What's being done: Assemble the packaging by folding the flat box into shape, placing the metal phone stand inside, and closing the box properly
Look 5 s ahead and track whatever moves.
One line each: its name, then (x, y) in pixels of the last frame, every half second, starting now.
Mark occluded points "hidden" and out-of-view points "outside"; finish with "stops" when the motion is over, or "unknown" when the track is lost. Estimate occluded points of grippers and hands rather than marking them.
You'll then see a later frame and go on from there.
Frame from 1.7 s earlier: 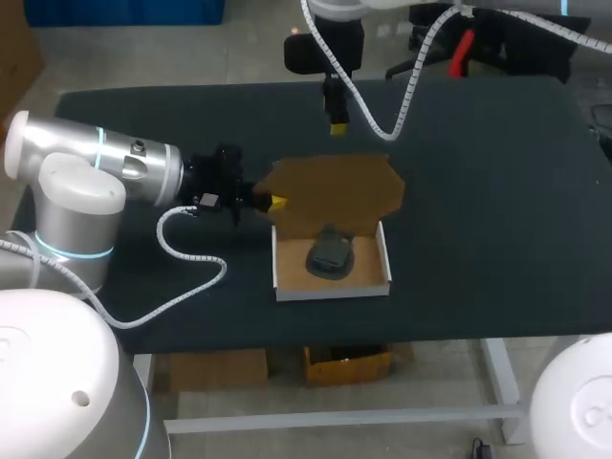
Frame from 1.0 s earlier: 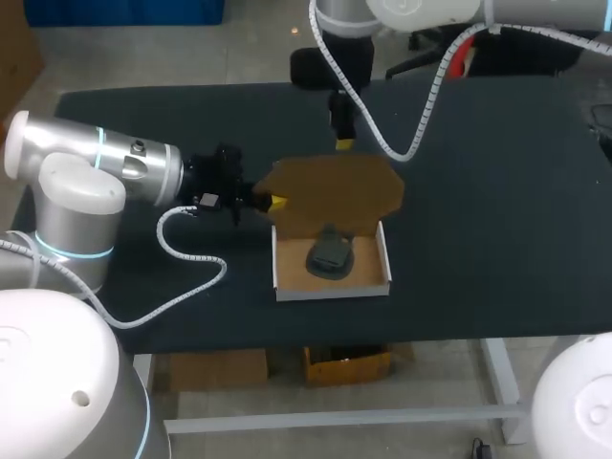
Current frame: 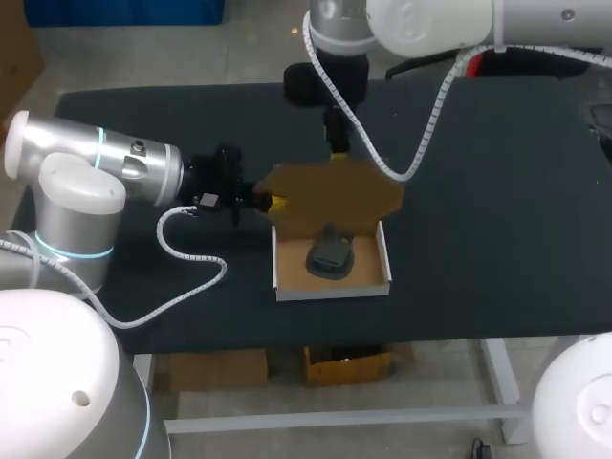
robot's right gripper: (334, 144) (331, 150) (330, 155) (329, 160) (330, 166) (330, 168) (330, 169) (330, 159) (348, 125) (358, 111) (364, 115)

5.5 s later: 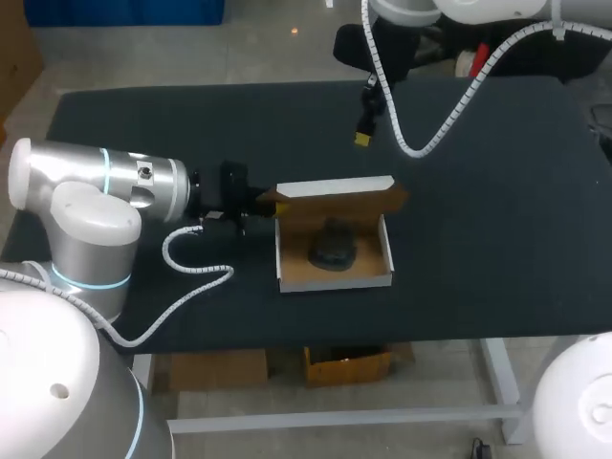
white cardboard box: (334, 233) (334, 241) (335, 247) (335, 251) stops
robot's left gripper: (282, 201) (281, 208) (282, 213) (283, 218) (282, 218) (283, 220) (281, 221) (280, 224) (267, 221) (246, 229) (222, 211)
robot's right gripper: (372, 122) (381, 133) (383, 153) (387, 154) (385, 166) (389, 182) (391, 209) (393, 216) (393, 221) (393, 222) (393, 227)

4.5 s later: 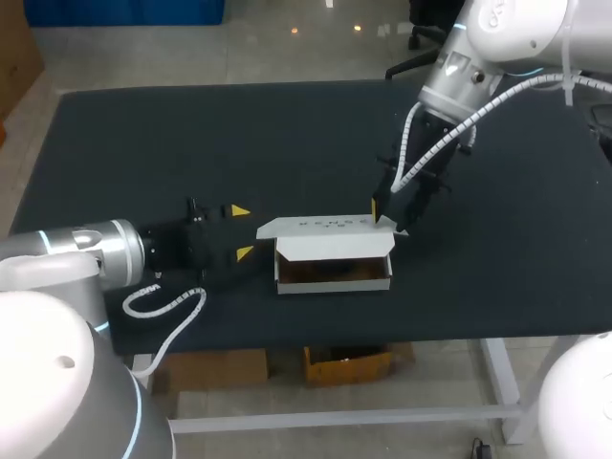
robot's left gripper: (246, 229) (222, 211) (229, 191) (241, 185) (269, 174) (262, 169) (261, 170) (267, 186) (266, 193) (271, 196) (270, 211)
robot's right gripper: (393, 222) (393, 227) (395, 231) (395, 232) (394, 235) (395, 235) (396, 235) (398, 237) stops

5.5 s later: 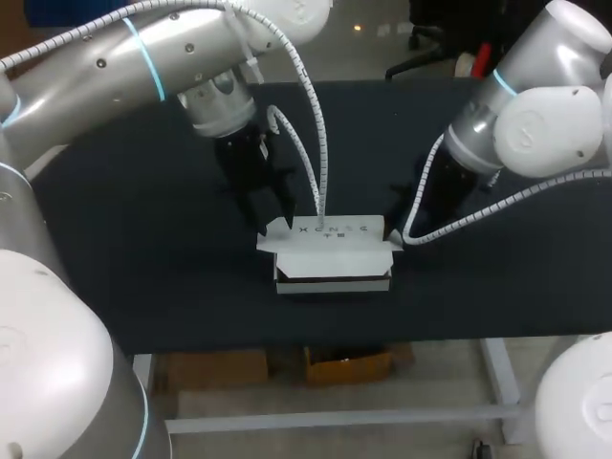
robot's left gripper: (274, 222) (276, 230) (276, 238) (277, 240) stops

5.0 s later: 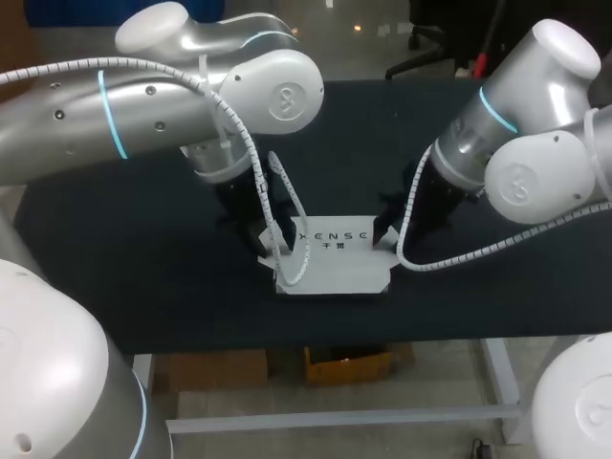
robot's right gripper: (391, 243) (390, 246) (393, 249) (391, 250) (391, 251) (393, 253) (392, 258) (393, 258) (390, 256) (388, 255) (387, 252)

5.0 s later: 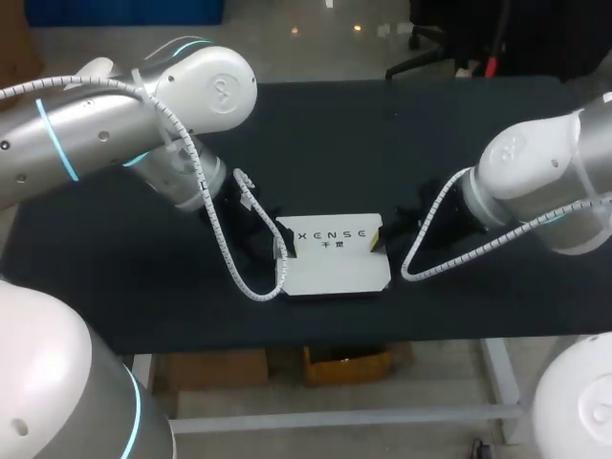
robot's left gripper: (281, 254) (282, 250) (283, 247) (284, 243) (285, 238) (286, 233) (286, 229) (283, 224) (283, 219) (285, 217) (285, 213)
robot's right gripper: (387, 252) (388, 250) (388, 245) (388, 240) (389, 235) (390, 232) (390, 228) (389, 225) (388, 221) (389, 217) (388, 215)

